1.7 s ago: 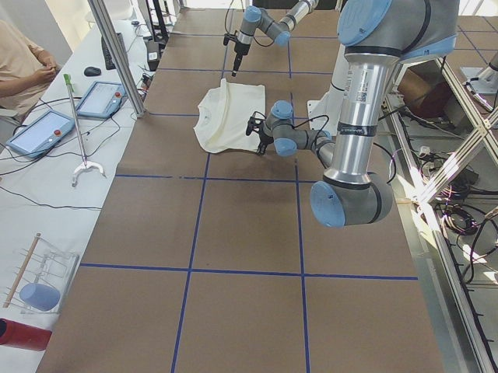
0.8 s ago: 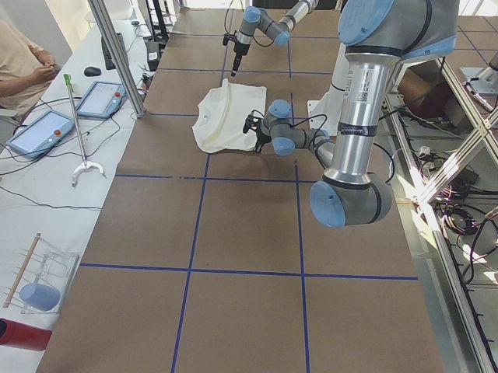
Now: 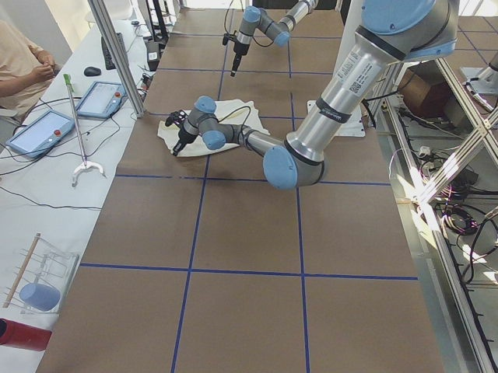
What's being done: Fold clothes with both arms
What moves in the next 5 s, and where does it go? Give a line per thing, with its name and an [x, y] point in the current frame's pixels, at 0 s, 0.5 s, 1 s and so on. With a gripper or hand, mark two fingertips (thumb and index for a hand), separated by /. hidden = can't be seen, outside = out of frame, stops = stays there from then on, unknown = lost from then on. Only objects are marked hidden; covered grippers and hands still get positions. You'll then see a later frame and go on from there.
cream T-shirt: [213, 128] [210, 129] [206, 131] [203, 132] [202, 132] [202, 132] [207, 129] [222, 122] [236, 114] stops
robot's left gripper: [176, 155]/[176, 155] [156, 153]/[160, 149] [163, 154]/[174, 142] [164, 154]/[175, 141] [165, 155]/[176, 142] [166, 156]/[177, 144] [166, 156]/[177, 143] [166, 154]/[177, 142] [168, 153]/[179, 140] stops
robot's right gripper: [233, 76]/[235, 69] [231, 78]/[233, 71] [219, 93]/[226, 88] [227, 104]/[233, 100] [232, 107]/[237, 103] [234, 108]/[238, 104] [236, 106]/[237, 105] [256, 99]/[256, 99] [272, 92]/[272, 92] [274, 90]/[276, 86] [281, 93]/[278, 83]

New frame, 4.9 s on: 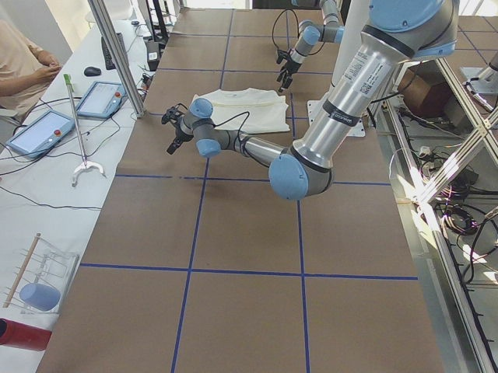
robot's left gripper: [170, 152]/[181, 140] [170, 153]/[182, 140] [172, 154]/[183, 141] [172, 155]/[183, 142] [172, 155]/[183, 143] [172, 156]/[183, 143] [173, 155]/[184, 143] [174, 155]/[185, 143] [174, 155]/[185, 143] [179, 149]/[189, 135] [214, 137]/[219, 120]
robot's right gripper: [280, 92]/[278, 82] [283, 97]/[279, 86] [282, 101]/[278, 92] [283, 101]/[280, 94] [283, 101]/[281, 96] [282, 99]/[282, 98] [281, 94]/[281, 94] [280, 90]/[280, 90] [281, 91]/[280, 85] [275, 84]/[274, 76] [270, 72]/[272, 70]

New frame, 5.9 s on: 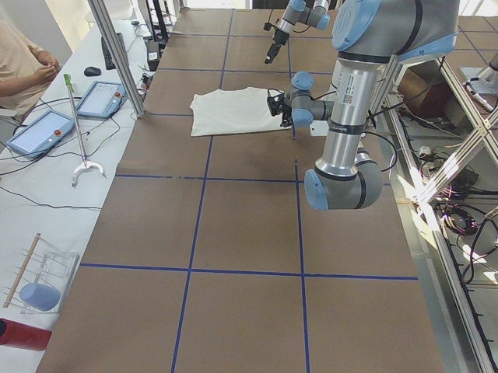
robot's left gripper: [281, 126]/[278, 115] [288, 129]/[285, 121] [288, 129]/[285, 120] [287, 129]/[284, 121] [288, 130]/[284, 121] [289, 129]/[286, 122] [288, 127]/[287, 125] [287, 125]/[286, 124] stops
robot's right gripper: [266, 64]/[269, 63] [265, 65]/[269, 64] [265, 65]/[269, 64] [265, 65]/[269, 64] [265, 65]/[268, 64] [265, 66]/[268, 64] [265, 66]/[268, 65] [264, 68]/[269, 67] [263, 78]/[270, 76] [268, 87]/[275, 82] [270, 91]/[277, 86]

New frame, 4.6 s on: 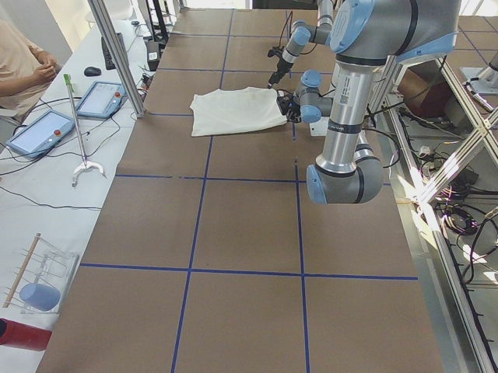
cream T-shirt: [237, 111] [237, 111] [237, 111] [237, 111] [238, 111] [241, 110] [244, 110] [251, 109] [267, 107] [263, 111] [258, 114]
human hand on the left: [51, 66]/[56, 71] [51, 66]/[55, 71] [51, 66]/[55, 71] [51, 66]/[55, 71] [46, 62]/[49, 66] [32, 51]/[32, 51] [18, 39]/[15, 37] [8, 30]/[2, 26] outside outside outside
robot's left gripper: [288, 121]/[288, 120] [288, 121]/[288, 120] [289, 121]/[288, 120] [289, 121]/[288, 121] [289, 121]/[288, 120] [289, 120]/[288, 119] [290, 114]/[290, 114] [298, 94]/[298, 93] [303, 86]/[303, 85] [284, 93]/[284, 93] [261, 100]/[261, 99]
robot's right gripper: [269, 88]/[276, 83] [270, 92]/[276, 87] [270, 95]/[276, 89] [270, 95]/[275, 89] [271, 94]/[274, 91] [272, 93]/[272, 93] [271, 91]/[271, 90] [283, 75]/[283, 75] [295, 64]/[295, 64] [278, 73]/[279, 73] [258, 80]/[258, 80]

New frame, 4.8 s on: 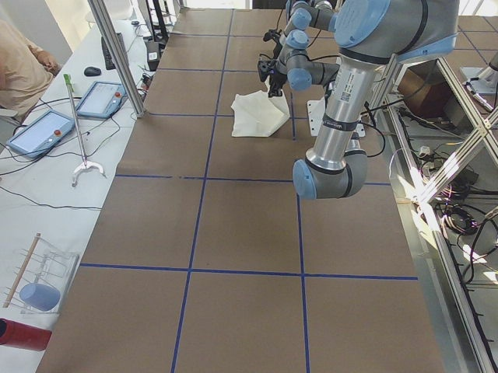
cream T-shirt: [260, 113] [255, 114] [253, 115] [251, 117] [251, 117] [251, 117] [251, 117] [249, 114] [246, 110] stops
robot's left gripper: [269, 97]/[269, 96] [255, 104]/[255, 104] [250, 115]/[250, 114] [249, 118]/[249, 115] [239, 118]/[242, 104] [236, 118]/[240, 103] [236, 118]/[240, 103] [236, 118]/[240, 103] [236, 117]/[241, 102] [244, 118]/[251, 102] [258, 115]/[264, 99]
robot's right gripper: [266, 75]/[266, 75] [249, 86]/[250, 85] [244, 93]/[244, 93] [239, 97]/[241, 95] [237, 95]/[242, 87] [249, 101]/[251, 92] [248, 104]/[248, 93] [226, 95]/[227, 84] [213, 86]/[216, 77] [211, 82]/[213, 74] [211, 82]/[213, 74]

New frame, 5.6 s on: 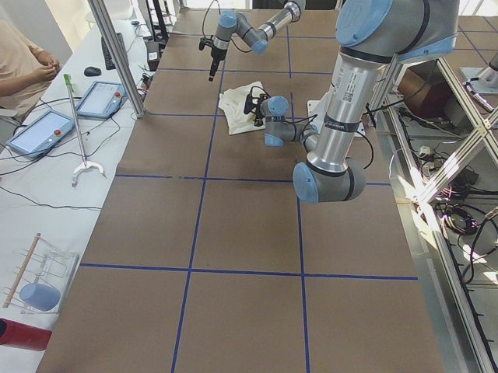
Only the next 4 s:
robot's left gripper: [255, 120]/[258, 102] [263, 118]/[265, 100] [273, 114]/[276, 96] [280, 114]/[283, 97] [275, 108]/[278, 90] [261, 117]/[262, 99] [247, 124]/[247, 108] [245, 128]/[244, 113] [244, 124]/[244, 118]

